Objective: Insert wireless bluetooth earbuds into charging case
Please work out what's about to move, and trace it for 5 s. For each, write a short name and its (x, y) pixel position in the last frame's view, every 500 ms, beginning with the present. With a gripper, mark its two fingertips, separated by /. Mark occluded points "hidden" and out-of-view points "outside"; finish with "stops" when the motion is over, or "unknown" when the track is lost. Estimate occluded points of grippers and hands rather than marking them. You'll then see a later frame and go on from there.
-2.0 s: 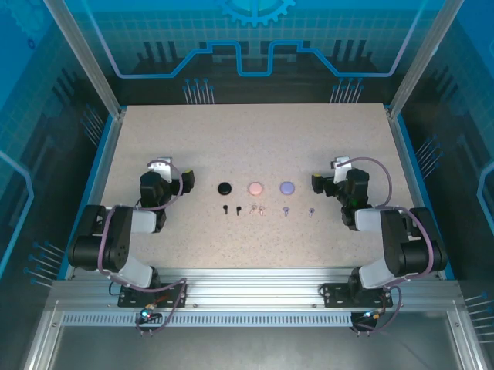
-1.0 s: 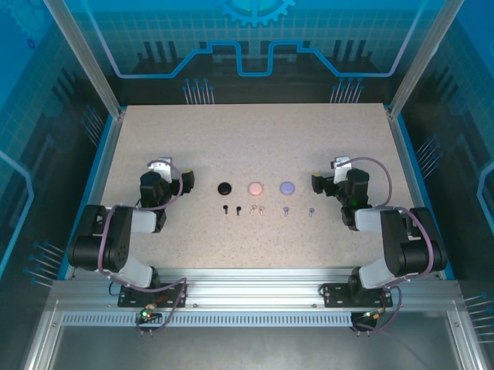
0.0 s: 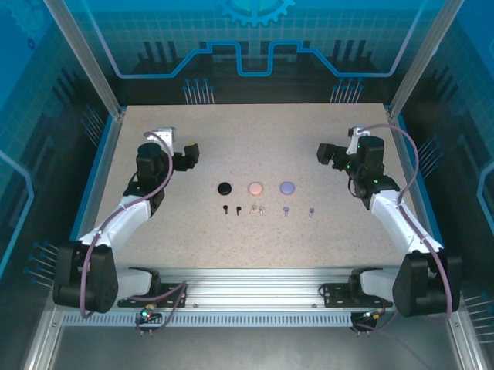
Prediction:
robot's left gripper: (164, 142)/(190, 143) (188, 154)/(213, 156) (186, 160)/(212, 157) (182, 161)/(208, 156) (188, 160)/(212, 152) (198, 162)/(222, 155) (202, 160)/(226, 153) (203, 160)/(227, 153) (204, 160)/(227, 153) (206, 160)/(229, 154) (213, 166)/(234, 160)
robot's right gripper: (327, 145)/(352, 151) (293, 182)/(321, 181) (285, 202)/(313, 200) (276, 186)/(304, 188) (278, 183)/(302, 193) (277, 180)/(296, 193) (280, 180)/(296, 192) (280, 182)/(294, 192) (283, 183)/(296, 193) (284, 184)/(293, 191) (283, 181)/(293, 188)

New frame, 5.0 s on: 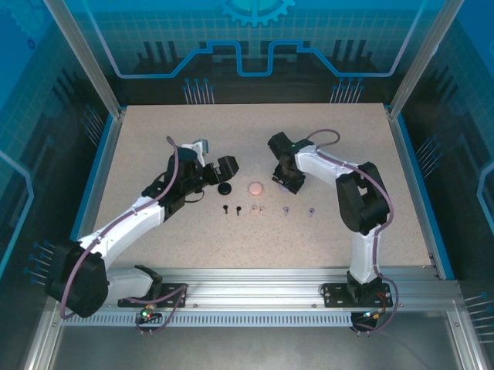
purple round charging case: (286, 186) (279, 167) (273, 163) (272, 162) (271, 161) (270, 161) (270, 161) (267, 159) (260, 155) stops
robot's left gripper: (212, 166)/(234, 160) (229, 169)/(246, 164) (247, 169)/(261, 165) (257, 169)/(266, 165) (263, 162)/(270, 159) (266, 159)/(271, 157) (269, 157)/(272, 157) (265, 158)/(268, 157) (260, 154)/(262, 153) stops
robot's right gripper: (283, 181)/(293, 188) (277, 162)/(285, 171) (272, 155)/(279, 165) (270, 153)/(277, 164) (269, 154)/(277, 164) (268, 153)/(275, 163) (268, 151)/(276, 163) (279, 130)/(296, 150) (274, 142)/(290, 146) (269, 147)/(281, 149) (269, 152)/(279, 153)

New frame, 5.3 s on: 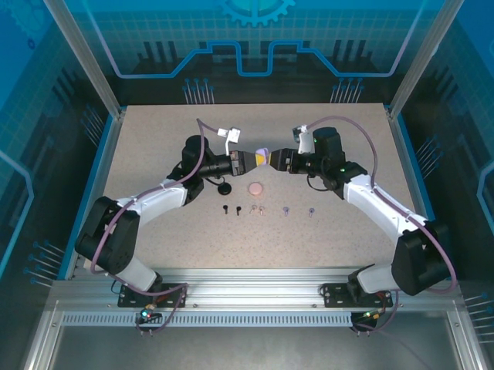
purple round charging case: (262, 156) (262, 154) (261, 152) (262, 150) (263, 148) (268, 139) (272, 132) (270, 130) (267, 131) (264, 131) (262, 131)
robot's left gripper: (261, 155)/(263, 155) (261, 152)/(263, 153) (261, 151)/(263, 152) (261, 149)/(262, 149) (260, 147)/(266, 148) (249, 145)/(259, 147) (242, 124)/(255, 130) (250, 125)/(261, 133) (254, 132)/(262, 138) stops
robot's right gripper: (271, 155)/(282, 157) (271, 153)/(280, 155) (269, 153)/(275, 155) (268, 151)/(268, 151) (270, 149)/(270, 149) (278, 140)/(278, 140) (284, 130)/(284, 130) (281, 128)/(281, 128) (276, 126)/(276, 126) (272, 129)/(272, 129) (269, 130)/(269, 130)

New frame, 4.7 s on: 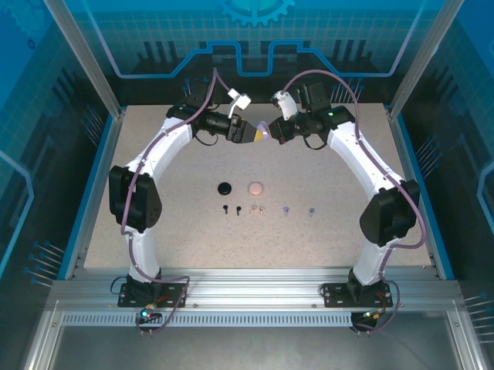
purple round charging case: (263, 131) (261, 131) (260, 131) (260, 132) (259, 136) (248, 139) (237, 136) (235, 138) (234, 140) stops
robot's left gripper: (257, 130)/(263, 136) (258, 132)/(263, 136) (258, 133)/(262, 136) (260, 135)/(262, 136) (258, 140)/(260, 141) (249, 140)/(251, 142) (238, 135)/(241, 138) (234, 137)/(237, 140) (234, 140)/(237, 143) stops
robot's right gripper: (272, 129)/(272, 129) (269, 129)/(269, 129) (269, 129)/(269, 129) (268, 128)/(268, 128) (270, 121)/(282, 118) (286, 155)/(303, 155) (281, 192)/(299, 193) (281, 203)/(297, 205) (280, 206)/(292, 208) stops

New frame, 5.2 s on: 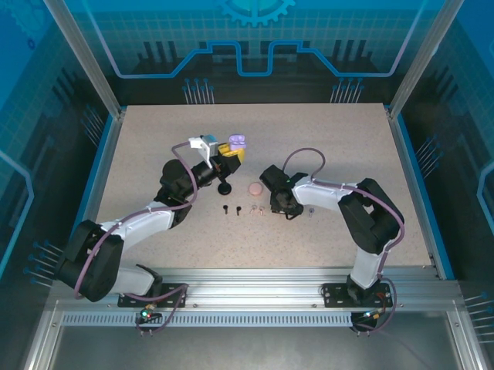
purple round charging case: (237, 143) (239, 145) (239, 145) (242, 144) (247, 142) (251, 139) stops
robot's left gripper: (237, 143)/(241, 146) (239, 144)/(242, 147) (239, 144)/(243, 148) (242, 143)/(246, 147) (244, 141)/(248, 145) (251, 136)/(255, 140) stops
robot's right gripper: (281, 206)/(290, 207) (282, 206)/(288, 207) (284, 207)/(288, 207) (279, 171)/(283, 172) (279, 139)/(284, 139) (264, 121)/(268, 120) (252, 120)/(255, 119) (253, 130)/(256, 129) (254, 127)/(257, 126) stops

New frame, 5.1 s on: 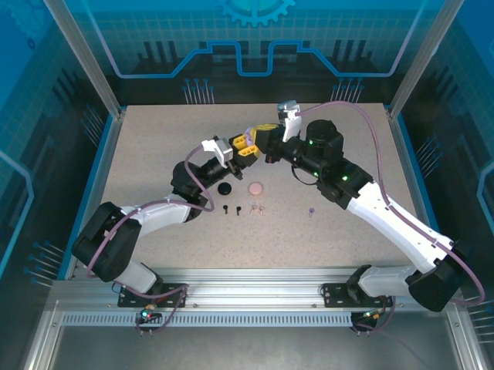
purple earbud: (250, 137) (250, 137) (251, 137) hidden hidden (253, 142) (251, 146) (249, 149) stops
robot's left gripper: (254, 134)/(258, 139) (255, 134)/(258, 139) (255, 135)/(259, 140) (256, 135)/(259, 140) (256, 135)/(260, 140) (255, 137)/(259, 142) (251, 142)/(255, 147) stops
robot's right gripper: (257, 127)/(258, 127) (258, 126)/(260, 125) (258, 122)/(260, 122) (256, 131)/(257, 130) (253, 134)/(259, 131) (272, 125)/(292, 122) (302, 173)/(323, 177) (301, 194)/(321, 199) (301, 204)/(318, 208) (307, 206)/(319, 210) (308, 206)/(319, 209)

